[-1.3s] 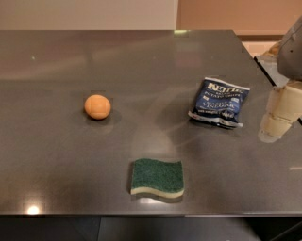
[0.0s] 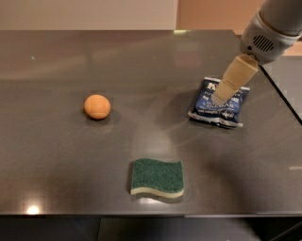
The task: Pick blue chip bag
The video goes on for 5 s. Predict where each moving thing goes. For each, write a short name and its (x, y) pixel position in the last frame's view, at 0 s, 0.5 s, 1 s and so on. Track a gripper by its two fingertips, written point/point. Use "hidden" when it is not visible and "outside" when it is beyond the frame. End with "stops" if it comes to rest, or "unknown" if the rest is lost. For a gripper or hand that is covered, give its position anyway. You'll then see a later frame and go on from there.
blue chip bag: (219, 103) (219, 103) (219, 103) (219, 103) (219, 103) (220, 104) (221, 106) (220, 106) (219, 101) (220, 88) (222, 70)
robot gripper: (216, 102)/(257, 60) (204, 92)/(254, 70) (195, 86)/(250, 78) (187, 86)/(246, 85) (179, 94)/(240, 93) (180, 102)/(242, 100) (185, 110)/(240, 107) (197, 107)/(232, 107) (207, 100)/(226, 98) (208, 87)/(226, 84) (212, 70)/(230, 65)

